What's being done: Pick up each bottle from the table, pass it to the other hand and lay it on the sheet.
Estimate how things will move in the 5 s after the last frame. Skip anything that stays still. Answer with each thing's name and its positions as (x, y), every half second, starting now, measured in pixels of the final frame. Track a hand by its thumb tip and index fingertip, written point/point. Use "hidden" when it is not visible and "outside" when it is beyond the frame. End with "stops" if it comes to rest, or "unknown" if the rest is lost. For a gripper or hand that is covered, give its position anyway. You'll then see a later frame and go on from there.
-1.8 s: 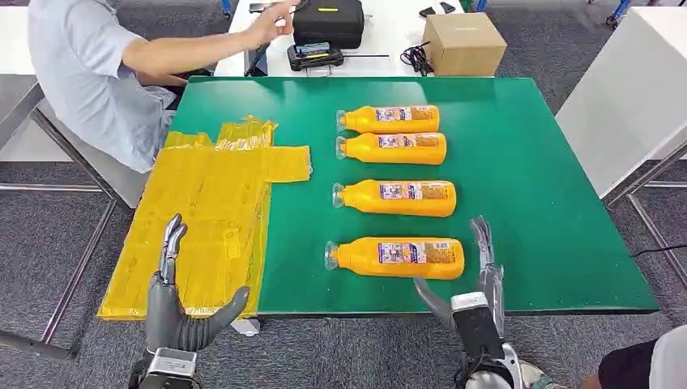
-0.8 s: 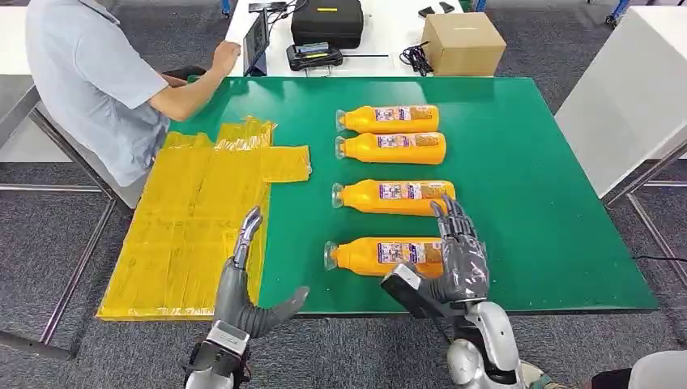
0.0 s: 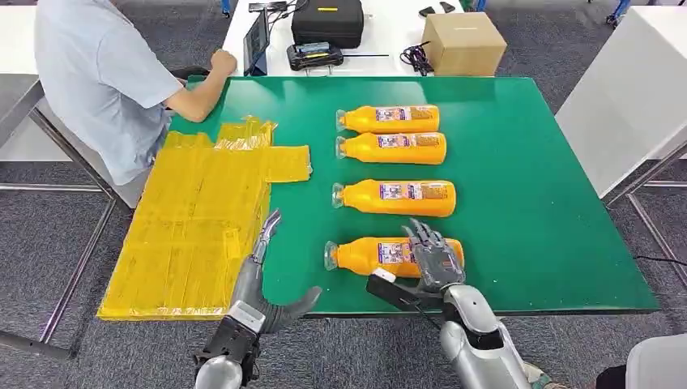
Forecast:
orange detergent bottle: (397, 257) (397, 257) (397, 253) (398, 255) (398, 256) (399, 254) (386, 246) (372, 232) (338, 243) (321, 251) (310, 257)
left robot hand: (319, 289)/(279, 212) (322, 290)/(283, 213) (324, 291)/(285, 213) (321, 291)/(281, 213) (322, 293)/(283, 214) (324, 292)/(284, 214) (301, 280)/(254, 211) (300, 287)/(268, 230) (307, 288)/(280, 234) (310, 286)/(284, 227) (311, 284)/(288, 220)
right robot hand: (391, 275)/(405, 226) (382, 276)/(389, 224) (389, 272)/(398, 220) (406, 276)/(417, 226) (419, 279)/(428, 235) (423, 280)/(432, 240) (413, 288)/(420, 239) (395, 280)/(405, 227) (374, 292)/(377, 233) (359, 298)/(359, 238) (346, 302)/(345, 242)

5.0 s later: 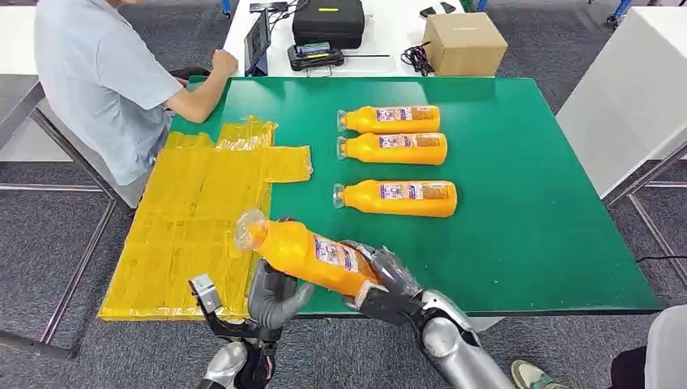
orange detergent bottle: (310, 257) (302, 265) (300, 265) (295, 251) (268, 230) (231, 227) (221, 236) (222, 229) stops
left robot hand: (311, 284)/(288, 220) (311, 284)/(291, 218) (313, 280)/(292, 229) (317, 273)/(289, 218) (283, 257)/(272, 198) (263, 250)/(262, 205) (261, 257)/(254, 213) (265, 251)/(261, 203) (278, 255)/(282, 204) (292, 260)/(303, 204) (337, 288)/(334, 213)
right robot hand: (347, 302)/(346, 242) (336, 309)/(337, 250) (336, 314)/(340, 253) (350, 317)/(347, 244) (362, 274)/(388, 209) (366, 270)/(393, 206) (366, 270)/(392, 206) (366, 270)/(394, 207) (371, 271)/(401, 208) (376, 272)/(407, 209) (405, 255)/(426, 194)
seated person's right hand: (219, 50)/(232, 56) (219, 50)/(232, 56) (219, 50)/(232, 56) (219, 50)/(232, 56) (219, 50)/(232, 56) (219, 50)/(232, 56) (219, 51)/(232, 56) (220, 50)/(232, 56) (218, 47)/(231, 51) (217, 43)/(229, 47) (304, 133)/(302, 144)
human hand holding white controller: outside outside outside outside outside (658, 111)/(633, 134) (633, 126)/(608, 148) (625, 134)/(600, 157) outside outside outside

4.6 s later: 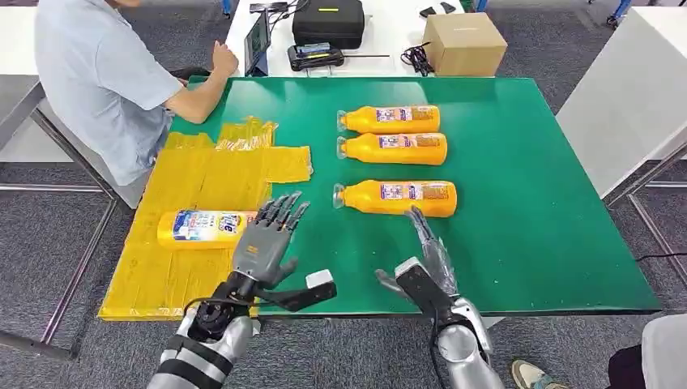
orange detergent bottle: (222, 229) (222, 229) (222, 229) (222, 229) (218, 201) (214, 145) (216, 121) stops
orange detergent bottle: (396, 198) (396, 198) (401, 224) (404, 243) (405, 243) (405, 242) (405, 242) (405, 242) (405, 240) (405, 234) (405, 230)
left robot hand: (295, 261)/(308, 204) (352, 298)/(343, 217) (353, 297)/(334, 214) (349, 294)/(326, 211) (350, 296)/(328, 213) (352, 298)/(331, 215) (355, 301)/(337, 218) (357, 301)/(340, 219) (357, 303)/(344, 218) (357, 301)/(345, 215) (356, 295)/(335, 210)
right robot hand: (377, 272)/(409, 210) (416, 249)/(433, 188) (412, 253)/(423, 192) (408, 265)/(416, 207) (413, 277)/(421, 223) (413, 277)/(422, 224) (408, 272)/(418, 223) (405, 269)/(415, 221) (407, 264)/(421, 216) (416, 259)/(432, 213) (422, 260)/(433, 218)
seated person's right hand: (217, 42)/(229, 46) (335, 166)/(329, 180) (354, 206)/(347, 227) (327, 211)/(321, 242) (269, 178)/(269, 209) (243, 126)/(254, 136) (232, 85)/(252, 88) outside outside outside outside

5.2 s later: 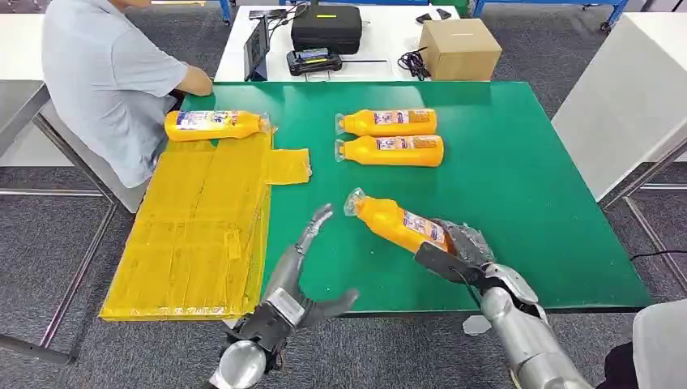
orange detergent bottle: (405, 228) (361, 206) (334, 212) (311, 221) (298, 233) (301, 230) (301, 228) (280, 224) (233, 227) (208, 232) (217, 230)
left robot hand: (355, 292)/(331, 207) (319, 256)/(288, 201) (324, 262)/(297, 207) (321, 253)/(290, 204) (315, 244)/(287, 198) (313, 243)/(283, 206) (316, 241)/(280, 205) (301, 239)/(266, 202) (261, 244)/(246, 203) (238, 251)/(237, 208) (245, 252)/(243, 207)
right robot hand: (424, 261)/(434, 220) (372, 253)/(393, 206) (351, 258)/(367, 210) (334, 266)/(346, 216) (322, 276)/(329, 224) (319, 281)/(330, 224) (320, 285)/(324, 220) (328, 279)/(336, 221) (353, 279)/(362, 218) (366, 279)/(376, 217) (364, 279)/(374, 216)
human hand holding white controller: outside outside outside outside outside outside outside outside outside (652, 129)/(627, 143) (627, 143)/(602, 157)

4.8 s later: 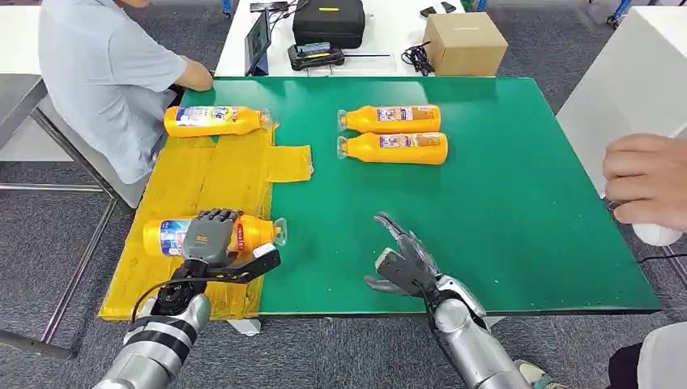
orange detergent bottle: (211, 235) (224, 221) (223, 225) (223, 226) (223, 226) (223, 226) (223, 226) (219, 197) (215, 169) (211, 146) (211, 146)
orange detergent bottle: (394, 148) (394, 148) (394, 148) (394, 148) (394, 148) (403, 220) (401, 244) stops
left robot hand: (242, 256)/(240, 212) (251, 247)/(248, 201) (257, 244)/(253, 202) (295, 255)/(302, 194) (327, 269)/(292, 196) (318, 265)/(264, 187) (303, 273)/(246, 189) (305, 278)/(253, 201) (307, 284)/(261, 212) (309, 289)/(268, 222) (311, 291)/(273, 225)
right robot hand: (365, 279)/(375, 216) (363, 277)/(374, 215) (365, 278)/(376, 215) (370, 268)/(391, 203) (384, 247)/(421, 200) (409, 245)/(445, 184) (396, 261)/(420, 207) (397, 263)/(422, 210) (398, 264)/(424, 213) (400, 265)/(427, 214) (406, 264)/(432, 212)
seated person's right hand: outside outside outside (165, 38)/(163, 33) (359, 119)/(355, 135) (367, 211)/(355, 230) (346, 213)/(346, 233) (280, 156)/(282, 167) (214, 99)/(218, 100) (165, 55)/(170, 49) (185, 61)/(189, 56)
human hand holding white controller: (633, 138)/(608, 152) (618, 152)/(593, 165) outside outside outside outside outside outside outside outside outside

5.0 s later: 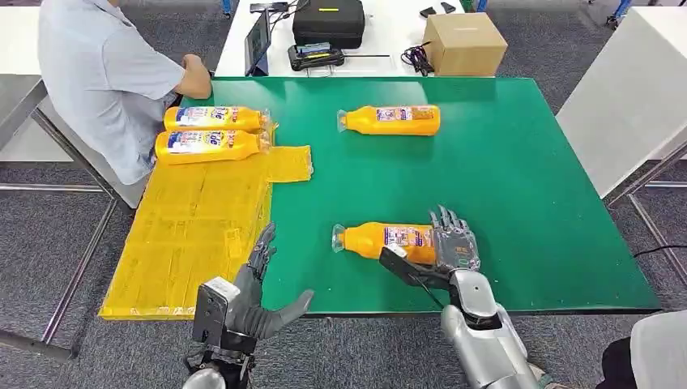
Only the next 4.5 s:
orange detergent bottle: (400, 242) (400, 236) (399, 230) (398, 224) (338, 228) (311, 237) (301, 243) (298, 246) (297, 245) (291, 241)
left robot hand: (311, 291)/(273, 225) (316, 291)/(278, 224) (321, 291)/(283, 223) (325, 291)/(289, 222) (319, 282)/(288, 228) (324, 276)/(286, 228) (324, 269)/(282, 230) (323, 264)/(278, 231) (322, 262)/(275, 231) (316, 260)/(266, 229)
right robot hand: (406, 264)/(432, 212) (409, 261)/(430, 212) (413, 259)/(429, 212) (416, 256)/(427, 213) (364, 266)/(374, 217) (337, 277)/(345, 226) (323, 287)/(331, 236) (315, 294)/(325, 243) (314, 294)/(325, 241) (309, 290)/(317, 229)

